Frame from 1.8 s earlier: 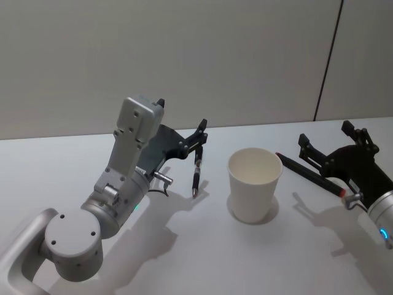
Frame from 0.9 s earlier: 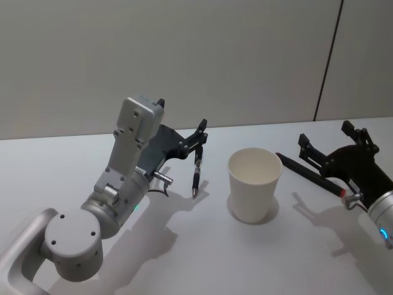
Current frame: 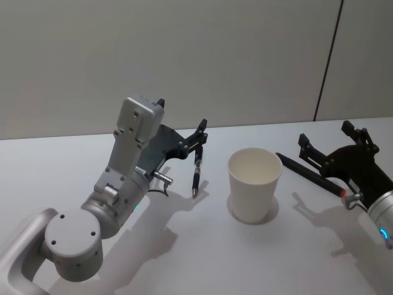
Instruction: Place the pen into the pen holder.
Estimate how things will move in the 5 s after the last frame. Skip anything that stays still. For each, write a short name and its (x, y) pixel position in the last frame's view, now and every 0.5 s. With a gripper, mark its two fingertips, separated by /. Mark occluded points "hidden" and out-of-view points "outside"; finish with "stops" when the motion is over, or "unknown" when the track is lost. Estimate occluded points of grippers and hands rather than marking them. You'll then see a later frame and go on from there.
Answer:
robot's right gripper: (302, 136)/(344, 123) (302, 136)/(344, 123) (302, 136)/(344, 123) (302, 136)/(344, 123) (302, 136)/(344, 123) (302, 136)/(344, 123) (302, 136)/(344, 123) (299, 135)/(341, 121) (295, 133)/(335, 113) (292, 133)/(327, 111) (293, 127)/(328, 109)

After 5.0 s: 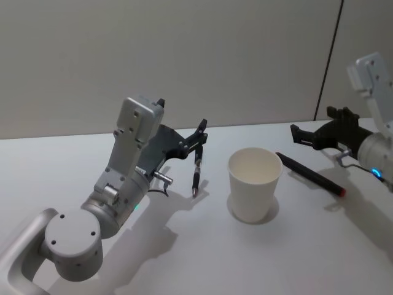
robot's right gripper: (293, 127)/(328, 109) (283, 137)/(316, 124) (272, 147)/(304, 133) (263, 154)/(293, 140) (259, 161)/(289, 147) (260, 162)/(288, 148) (261, 162)/(287, 149) (263, 161)/(286, 150) (264, 161)/(285, 151) (265, 160)/(283, 152) (267, 160)/(282, 153)

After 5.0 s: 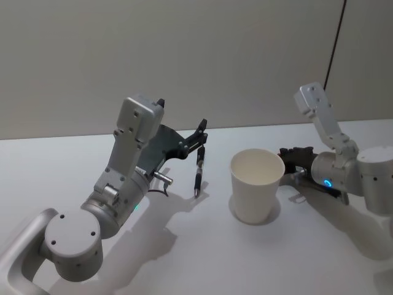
black marker with red ends: (310, 174) (310, 174) (310, 174) (309, 179) (307, 181) (305, 181) (298, 167) (288, 135) (279, 96) (269, 64) (257, 95)
robot's right gripper: (267, 160)/(282, 153) (269, 159)/(281, 153) (270, 158)/(280, 154) (272, 158)/(278, 155) (273, 158)/(278, 155) (273, 158)/(278, 155) (268, 145)/(273, 142) (259, 107)/(265, 104) (247, 50)/(252, 47) (237, 22)/(243, 19) (222, 59)/(227, 56)

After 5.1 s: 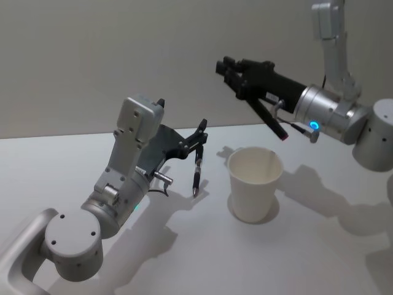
black marker with red ends: (254, 102) (246, 98) (237, 111) (232, 117) (228, 114) (229, 107) (230, 110) (230, 120) (228, 128) (228, 136) (230, 138)
robot's right gripper: (219, 65)/(223, 62) (208, 56)/(212, 52) (198, 72)/(201, 68) (193, 86)/(195, 84) (192, 70)/(193, 68) (196, 60)/(196, 59) (195, 65)/(195, 63) (191, 81)/(192, 78) (189, 90)/(190, 88) (187, 100)/(188, 97) (188, 103)/(190, 100)

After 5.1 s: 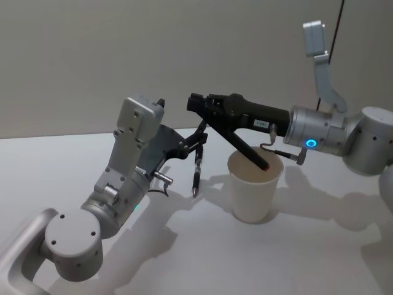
black marker with red ends: (231, 138) (233, 138) (235, 142) (239, 146) (244, 178) stops
robot's right gripper: (189, 102)/(191, 99) (191, 102)/(193, 99) (189, 110)/(191, 106) (195, 114)/(197, 110) (194, 118)/(200, 107) (193, 122)/(205, 102) (212, 109)/(230, 88) (246, 96)/(269, 77) (288, 83)/(318, 68) (332, 73)/(368, 61) (349, 73)/(387, 63)

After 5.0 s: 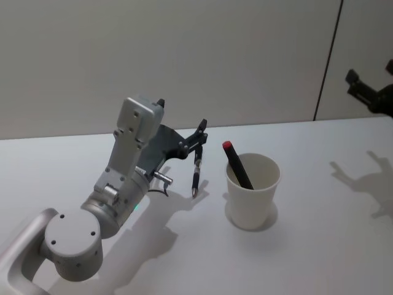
robot's left gripper: (163, 103)/(202, 124) (163, 103)/(202, 124) (163, 105)/(203, 125) (165, 114)/(203, 135) (168, 128)/(206, 146) (171, 136)/(209, 151) (179, 143)/(216, 157) (180, 153)/(215, 168) (175, 160)/(210, 175) (174, 168)/(208, 182) (174, 171)/(207, 183)
robot's right gripper: (349, 73)/(387, 63) (321, 108)/(361, 96) (303, 134)/(345, 121) stops

